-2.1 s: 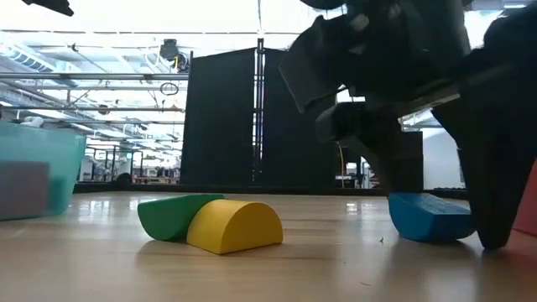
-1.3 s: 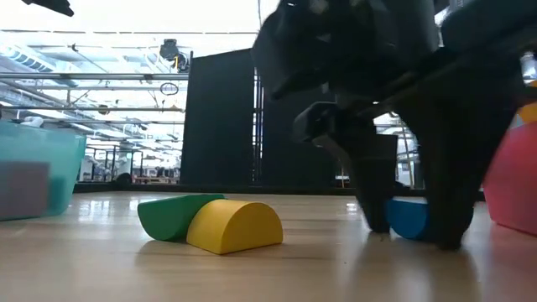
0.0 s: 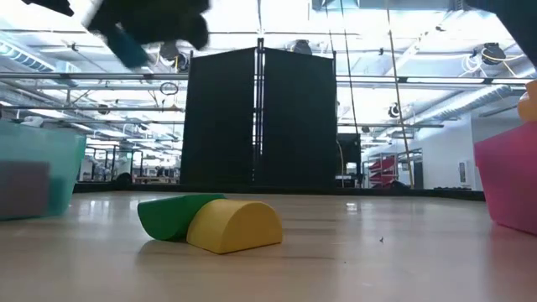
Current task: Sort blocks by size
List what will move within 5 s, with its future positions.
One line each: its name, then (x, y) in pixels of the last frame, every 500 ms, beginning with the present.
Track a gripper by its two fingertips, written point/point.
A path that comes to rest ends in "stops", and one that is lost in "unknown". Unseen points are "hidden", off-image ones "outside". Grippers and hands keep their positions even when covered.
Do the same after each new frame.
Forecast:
blue half-cylinder block: (124, 45) (20, 25) hidden hidden hidden hidden hidden hidden hidden hidden hidden
green half-cylinder block: (180, 217) (180, 217) (180, 217) (180, 217) (180, 217) (180, 217) (180, 217) (186, 215) (161, 159) (113, 69) hidden
robot's right gripper: (103, 41)/(120, 55) outside/(16, 11) outside (171, 46)/(196, 88) (150, 58)/(193, 109) (109, 129)/(172, 168) (138, 201)/(197, 216) (132, 236)/(183, 242) (158, 232)/(182, 234) (83, 80)/(103, 95) (5, 34)/(27, 54)

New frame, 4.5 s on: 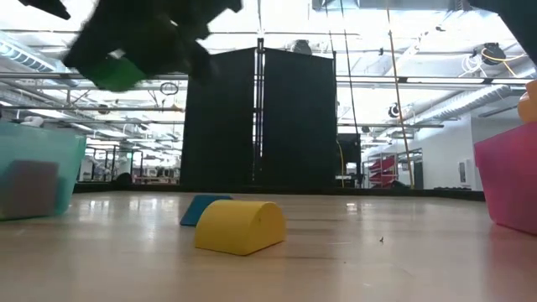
blue wedge block: (208, 211) (208, 211) (208, 211) (208, 211) (208, 211) (208, 210) (207, 210) (207, 210) (186, 191) (15, 74) hidden
robot's right gripper: (83, 80)/(103, 95) (5, 34)/(27, 54) outside (110, 56)/(143, 91) (224, 126)/(192, 134) (204, 171)/(173, 165) (220, 215)/(181, 203) (216, 235)/(186, 224) (189, 207)/(176, 201) (3, 61)/(8, 58) outside

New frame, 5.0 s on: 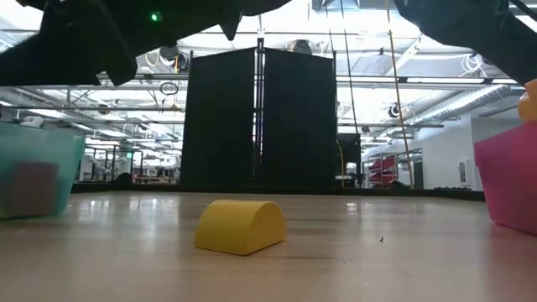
yellow half-cylinder block: (240, 227) (240, 227) (240, 227) (242, 228) (244, 228) (225, 212) (116, 126) (7, 40) hidden hidden hidden
robot's left gripper: (70, 20)/(67, 13) (71, 20)/(66, 13) (72, 20)/(68, 13) (71, 20)/(68, 13) (71, 21)/(68, 14) (71, 20)/(68, 14) (72, 21)/(68, 13) (72, 20)/(69, 13) (72, 20)/(69, 13) (88, 2)/outside outside
robot's right gripper: outside outside/(142, 5) (183, 10)/(156, 40) (218, 182)/(163, 174) (284, 272)/(224, 252) (240, 235)/(217, 225) (8, 75)/(24, 78) outside/(6, 37) outside/(4, 68) outside outside

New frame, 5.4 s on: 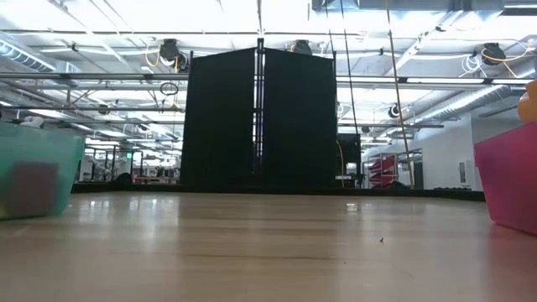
robot's left gripper: outside outside outside (91, 8)/outside (115, 41)/(100, 18) (127, 74)/(111, 53) (129, 77)/(115, 58) stops
robot's right gripper: outside outside outside outside outside outside/(471, 7) (524, 18)/(468, 46) outside/(497, 43) outside/(490, 48) stops

